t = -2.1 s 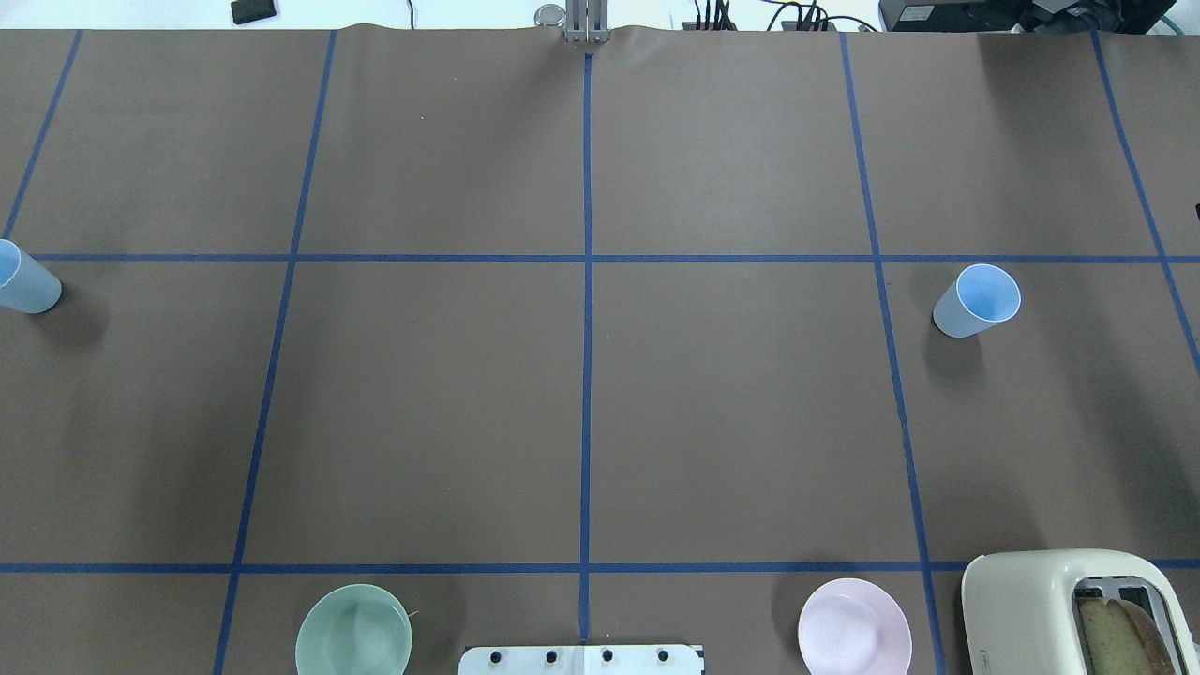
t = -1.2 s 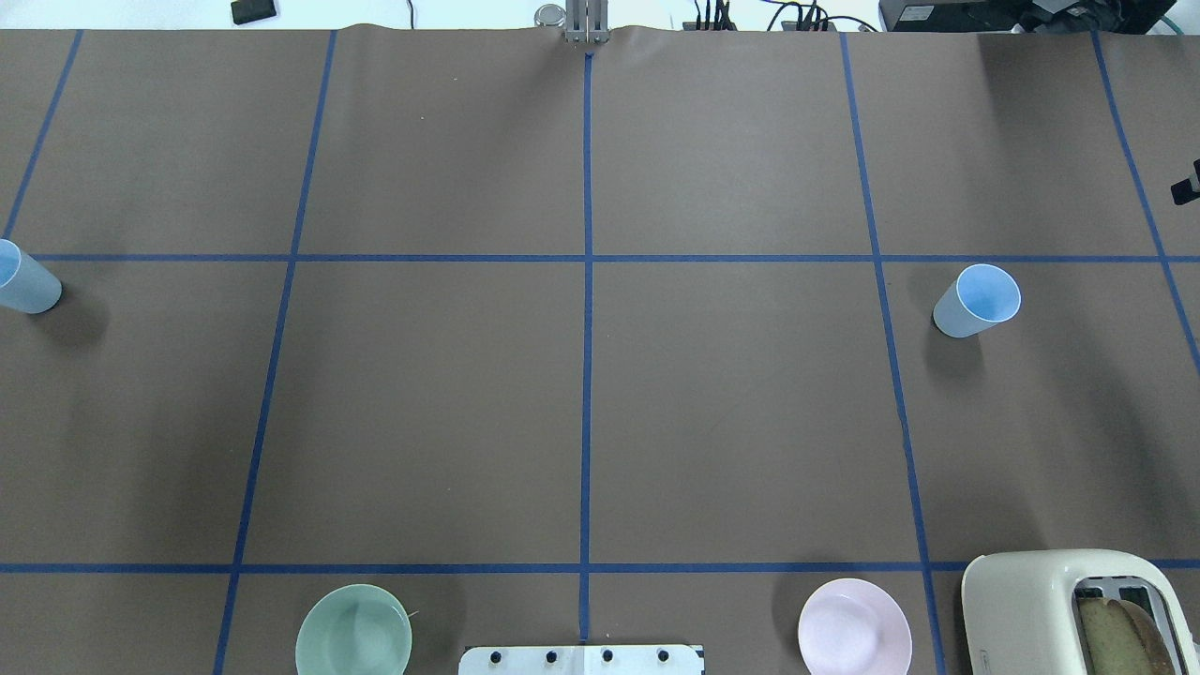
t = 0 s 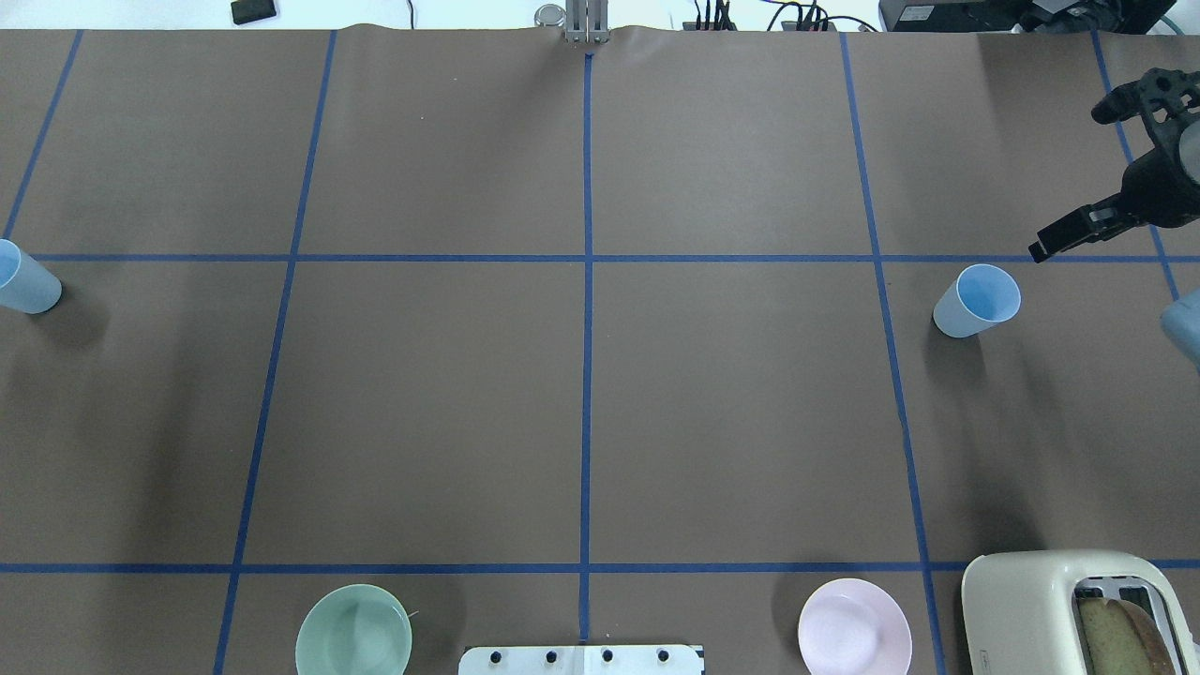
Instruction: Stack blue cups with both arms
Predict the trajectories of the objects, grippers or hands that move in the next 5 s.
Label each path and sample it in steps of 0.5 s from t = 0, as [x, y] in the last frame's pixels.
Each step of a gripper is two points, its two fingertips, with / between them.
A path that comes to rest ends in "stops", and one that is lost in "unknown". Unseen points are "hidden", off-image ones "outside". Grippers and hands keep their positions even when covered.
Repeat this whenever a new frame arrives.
light blue cup: [21, 277] [21, 277] [21, 277] [21, 277] [21, 277] [24, 277] [47, 250] [101, 197] [286, 207] [430, 267] [514, 317]
robot's left gripper: outside outside outside outside outside outside [1, 261]/[2, 261] [65, 205]/[67, 205] [265, 220]/[266, 219] [401, 278]/[403, 277] [503, 337]/[505, 337]
robot's right gripper: [1037, 253]/[1099, 233] [1028, 264]/[1088, 242] [1025, 264]/[1086, 242] [1021, 267]/[1081, 244] [1019, 269]/[1078, 246] [1018, 269]/[1077, 245] [1014, 273]/[1073, 249] [1007, 290]/[1066, 262] [1001, 294]/[1054, 269] [982, 294]/[1026, 276] [993, 288]/[997, 287]

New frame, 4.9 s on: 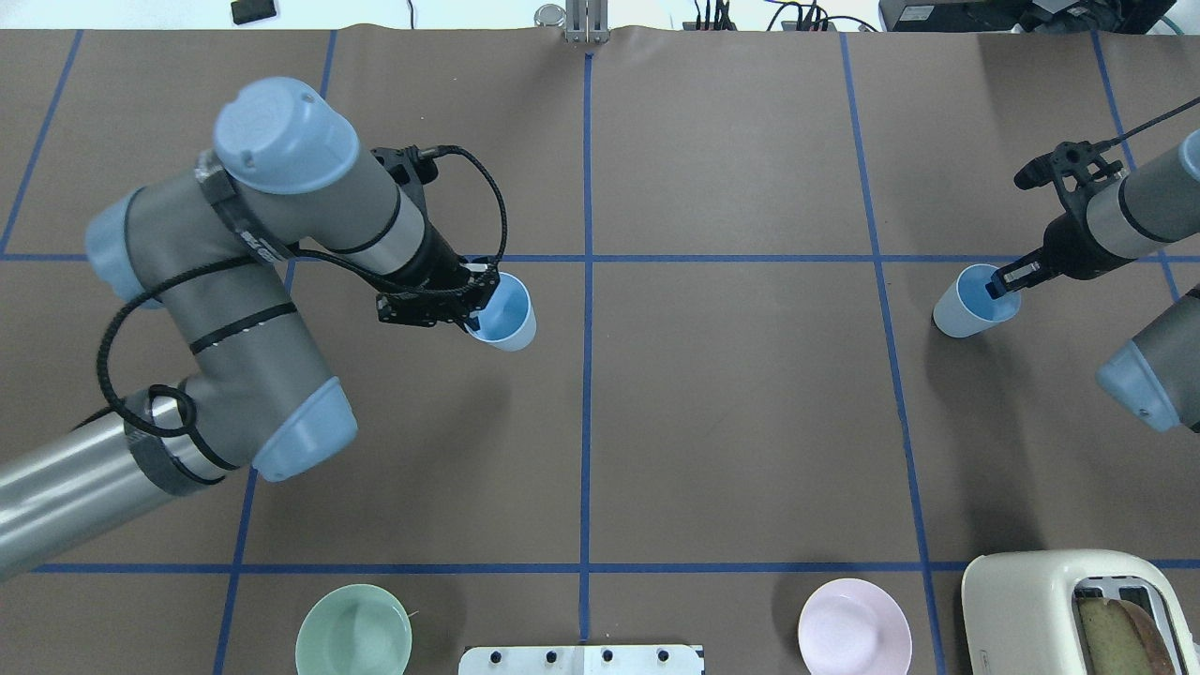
light blue cup: [501, 311] [545, 330] [587, 347] stops
light blue cup: [977, 300] [961, 272] [945, 242] [892, 209] [781, 226] [645, 298] [595, 324] [587, 331] stops
robot's left gripper: [471, 322]/[473, 322] [555, 349]/[557, 348] [559, 358]/[561, 357] [563, 357]/[573, 354] [492, 330]/[557, 314] [385, 277]/[460, 269] [326, 254]/[401, 249] [319, 254]/[394, 249] [319, 255]/[393, 249] [318, 255]/[392, 249] [295, 248]/[370, 245]
robot's right gripper: [990, 291]/[1004, 286] [981, 276]/[983, 276] [969, 235]/[971, 234] [925, 195]/[928, 194] [804, 222]/[806, 222] [667, 297]/[670, 297] [618, 324]/[620, 324] [617, 321]/[620, 321] [620, 313]/[623, 313] [599, 310]/[636, 303] [615, 254]/[689, 245]

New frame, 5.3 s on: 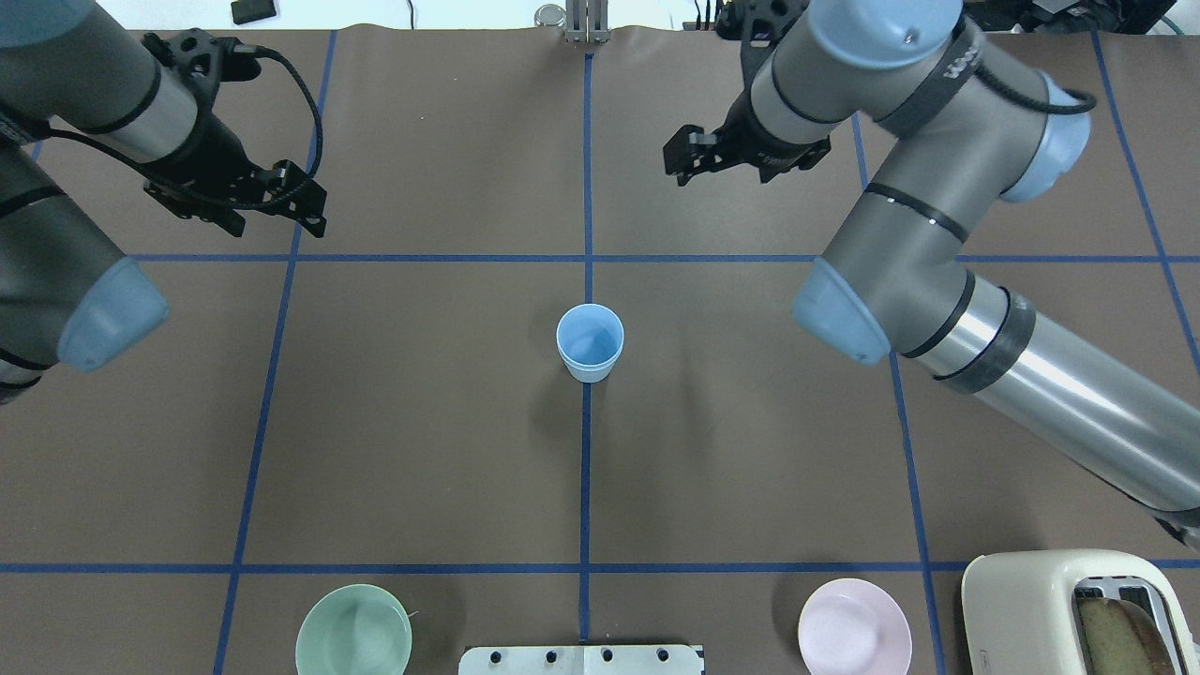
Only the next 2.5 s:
robot's left gripper: [243, 227]/[316, 229] [71, 180]/[140, 201] outside outside outside outside
robot's right gripper: [688, 176]/[764, 172] [857, 121]/[933, 112] [1004, 161]/[1082, 144] [1147, 184]/outside outside outside

